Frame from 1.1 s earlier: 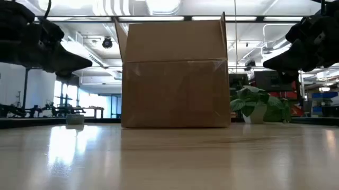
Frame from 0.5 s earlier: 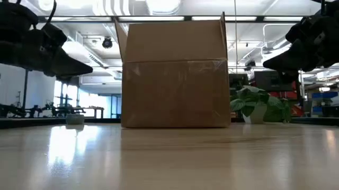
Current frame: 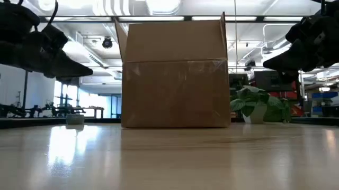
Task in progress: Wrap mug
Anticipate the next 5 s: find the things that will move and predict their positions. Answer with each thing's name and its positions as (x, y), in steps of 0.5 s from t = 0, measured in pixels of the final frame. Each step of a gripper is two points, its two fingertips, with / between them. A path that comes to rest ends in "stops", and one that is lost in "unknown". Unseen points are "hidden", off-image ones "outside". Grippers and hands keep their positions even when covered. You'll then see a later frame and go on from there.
left gripper: (93, 72)/(70, 83) (92, 52)/(75, 73) (87, 25)/(71, 58) (87, 37)/(71, 64) (89, 48)/(71, 69) (90, 54)/(71, 72) (91, 60)/(71, 75) (91, 65)/(71, 77) (91, 59)/(72, 74) (89, 47)/(72, 68) (89, 43)/(73, 66)

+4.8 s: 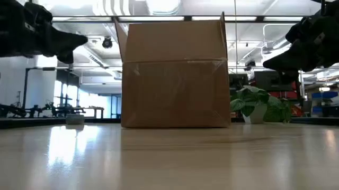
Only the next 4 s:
left gripper: (88, 40)/(73, 64) (90, 47)/(74, 68) (91, 46)/(75, 68) (91, 41)/(75, 65) (90, 35)/(74, 62) (90, 30)/(74, 60) stops

